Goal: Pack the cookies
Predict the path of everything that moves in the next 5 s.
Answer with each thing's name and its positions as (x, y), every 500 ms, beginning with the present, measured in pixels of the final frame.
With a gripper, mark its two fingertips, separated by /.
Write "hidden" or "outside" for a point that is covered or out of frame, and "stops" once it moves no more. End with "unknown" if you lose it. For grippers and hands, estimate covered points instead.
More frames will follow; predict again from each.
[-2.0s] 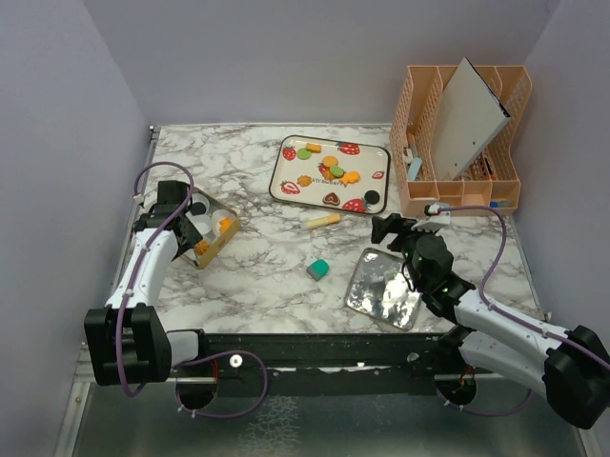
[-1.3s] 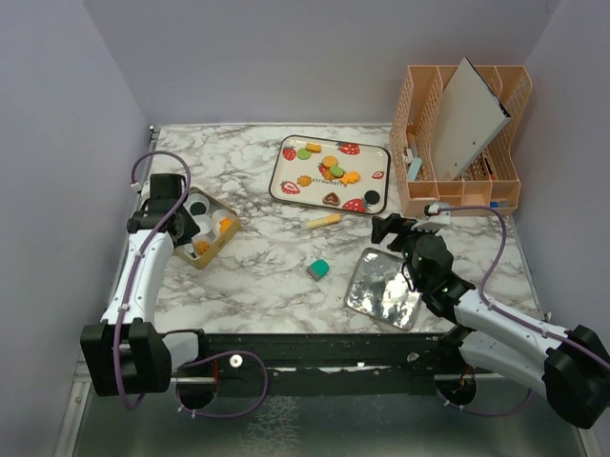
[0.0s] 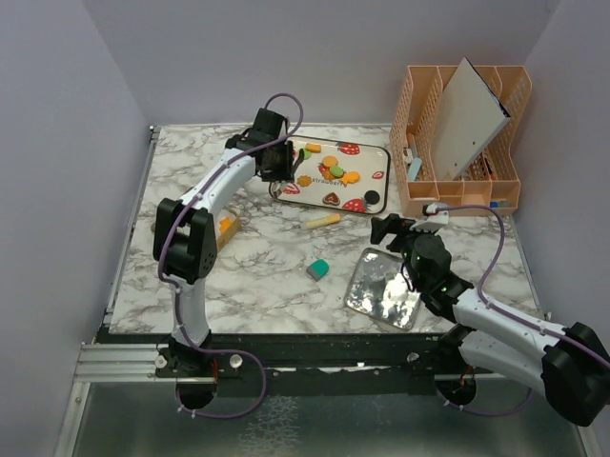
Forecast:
metal tongs with black tips: (286, 169) (296, 163) (304, 161) (308, 161) (305, 162) (292, 170) (266, 189) (234, 211) (204, 231) (201, 239) (200, 244)
robot's left gripper: (282, 180)/(292, 180) (293, 163)/(305, 163) (298, 170)/(310, 171) (299, 170)/(311, 171) (300, 172)/(310, 174) (293, 165)/(304, 165) (273, 194)/(283, 193) (241, 219)/(252, 217) (205, 243)/(215, 237) (203, 251)/(212, 246) (201, 254)/(211, 249)

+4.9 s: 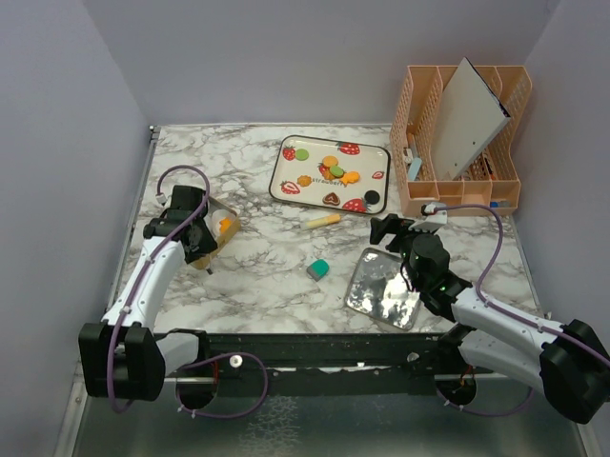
metal tongs with black tips: (200, 244) (200, 244) (201, 243) (207, 232) (251, 218) (287, 215) (292, 220) stops
robot's left gripper: (200, 255)/(210, 249) (202, 254)/(211, 249) (199, 256)/(214, 248) (200, 243)/(212, 238) (260, 227)/(270, 226) (284, 219)/(295, 220) (284, 230)/(299, 232) (280, 225)/(304, 228) (260, 217)/(292, 217) (243, 224)/(275, 222) (240, 224)/(272, 221)
robot's right gripper: (373, 218)/(404, 222) (373, 219)/(404, 222) (373, 219)/(404, 223) (373, 219)/(403, 223) (373, 219)/(404, 223) (373, 218)/(403, 222) (371, 220)/(402, 222) (365, 222)/(396, 224) (354, 246)/(384, 247) (345, 272)/(370, 272) (351, 275)/(365, 277)

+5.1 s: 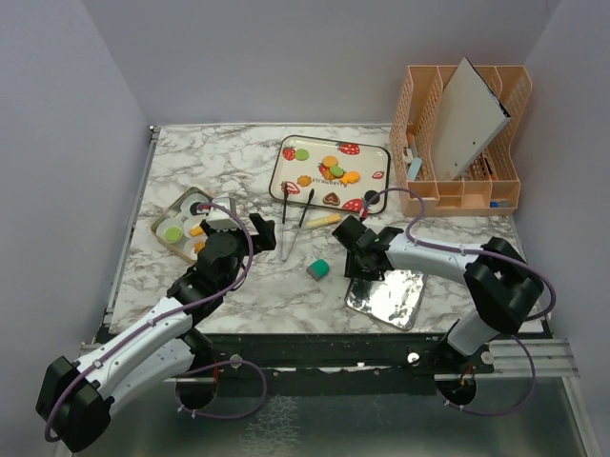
gold tin lid with bear print: (384, 288) (390, 283) (371, 258) (350, 230) (343, 207) (341, 202) (344, 201) (347, 205) (343, 210) (337, 213) (329, 210)
robot's left gripper: (240, 224)/(272, 221) (242, 225)/(274, 222) (253, 222)/(282, 223) (274, 227)/(299, 233) (294, 236)/(314, 250) (309, 231)/(330, 248) (325, 218)/(337, 227) (325, 219)/(329, 222) (323, 220)/(326, 223) (328, 227)/(330, 229) (321, 226)/(326, 232)
robot's right gripper: (351, 276)/(363, 277) (356, 275)/(356, 275) (355, 254)/(355, 254) (347, 225)/(347, 226) (339, 197)/(339, 197) (338, 194)/(338, 194) (339, 192)/(339, 192) (346, 196)/(357, 204) (349, 208)/(363, 218) (344, 216)/(354, 223) (342, 214)/(344, 216)

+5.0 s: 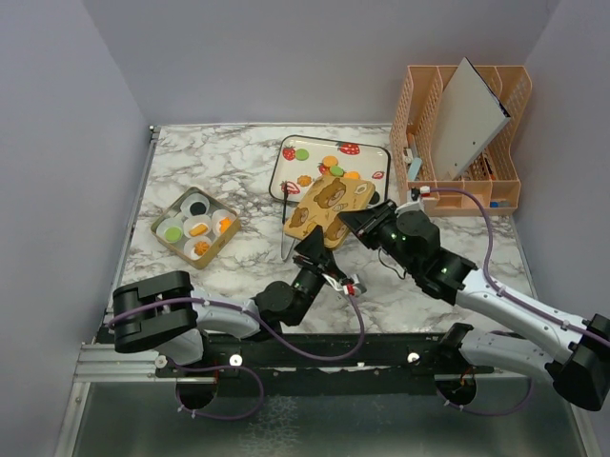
rectangular orange cookie: (198, 229) (198, 229) (198, 229) (198, 229) (198, 229) (198, 229) hidden hidden (251, 245) hidden hidden
square gold cookie tin with paper cups: (195, 228) (195, 228) (195, 228) (195, 228) (195, 228) (195, 228) (213, 234) (236, 240) (252, 244) stops
gold tin lid with bear print: (329, 210) (343, 200) (355, 196) (356, 196) (355, 197) (353, 199) (352, 200) (342, 203) (319, 208) (272, 218) (246, 224)
robot's left gripper: (320, 226)/(326, 233) (290, 221)/(313, 237) (244, 211)/(279, 217) (224, 227)/(257, 223) (216, 232)/(248, 228) (217, 235)/(248, 232) (241, 234)/(270, 230) (282, 235)/(308, 231) (241, 207)/(270, 197) (188, 217)/(216, 200) (192, 234)/(217, 217)
robot's right gripper: (342, 214)/(343, 216) (355, 202)/(356, 204) (364, 200)/(365, 202) (365, 201)/(366, 202) (363, 203)/(365, 204) (362, 204)/(363, 205) (361, 205)/(362, 205) (359, 207)/(360, 208) (335, 215)/(336, 216) (289, 221)/(290, 222) (259, 224)/(260, 225)

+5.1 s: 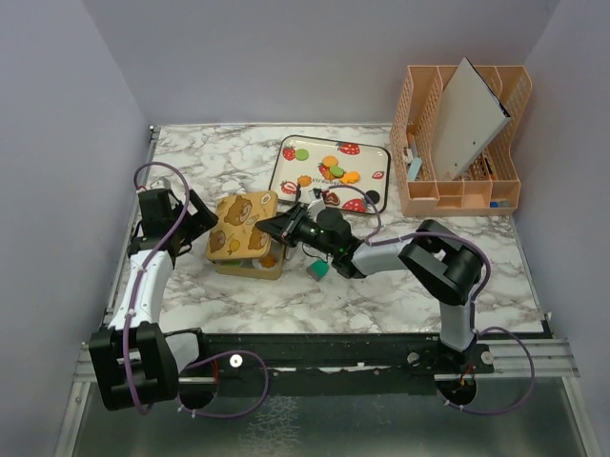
gold tin lid with bear print: (242, 226) (246, 233) (249, 237) (250, 238) (252, 239) (252, 239) (252, 240) (255, 238) (259, 233) stops
robot's left gripper: (191, 233)/(216, 217) (205, 237)/(226, 223) (213, 238)/(233, 225) (216, 238)/(237, 227) (217, 238)/(237, 227) (218, 238)/(238, 227) (218, 238)/(238, 227) (218, 238)/(238, 227) (217, 234)/(237, 223) (220, 210)/(233, 202) (224, 214)/(233, 209)
robot's right gripper: (257, 226)/(258, 227) (261, 235)/(263, 237) (269, 240)/(274, 245) (273, 241)/(283, 247) (281, 243)/(295, 246) (278, 256)/(291, 257) (281, 263)/(284, 264) (289, 251)/(297, 253) (286, 217)/(295, 218) (285, 205)/(293, 206) (284, 202)/(289, 203)

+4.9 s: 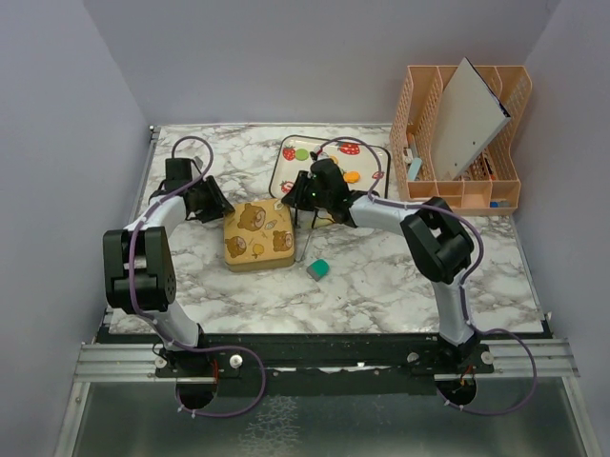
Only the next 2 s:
square gold cookie tin with paper cups: (259, 236) (258, 238) (251, 247) stops
gold tin lid with bear print: (259, 232) (258, 235) (251, 243) stops
robot's left gripper: (224, 214)/(233, 209) (223, 213)/(233, 209) (214, 220)/(228, 215) (200, 212)/(225, 205) (184, 210)/(221, 205)
robot's right gripper: (284, 203)/(289, 203) (287, 206)/(290, 207) (284, 223)/(289, 224) (308, 214)/(327, 213) (380, 201)/(416, 206)

